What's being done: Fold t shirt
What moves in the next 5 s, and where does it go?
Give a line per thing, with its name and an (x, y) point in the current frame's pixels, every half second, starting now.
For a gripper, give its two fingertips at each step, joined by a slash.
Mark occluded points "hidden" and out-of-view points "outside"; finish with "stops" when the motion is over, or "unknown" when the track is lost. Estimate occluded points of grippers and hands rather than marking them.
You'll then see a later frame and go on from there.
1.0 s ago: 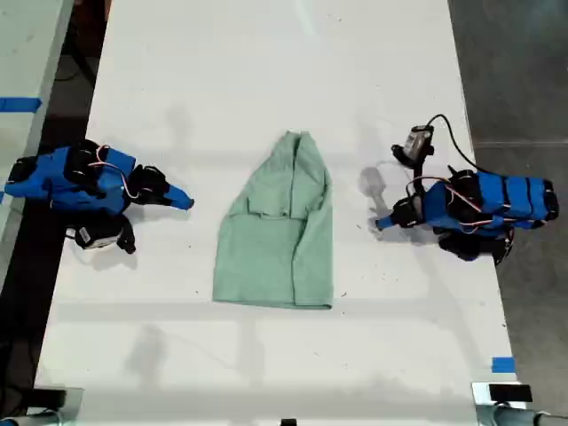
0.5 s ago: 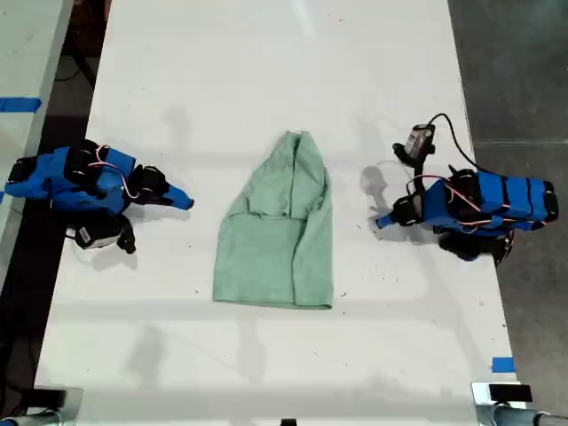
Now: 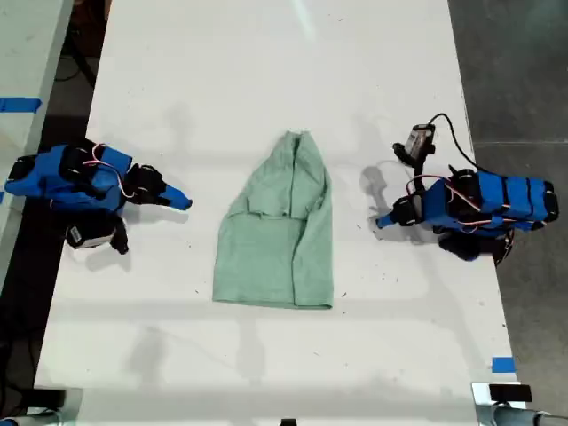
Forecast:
robot's left gripper: (189, 206)/(189, 206) (180, 205)/(183, 204) (214, 244)/(228, 246) (223, 259)/(234, 260) (234, 253)/(234, 253) (270, 253)/(272, 254) (281, 264)/(289, 269) (255, 227)/(256, 228) (188, 200)/(188, 200) (197, 198)/(197, 198) (197, 196)/(197, 196)

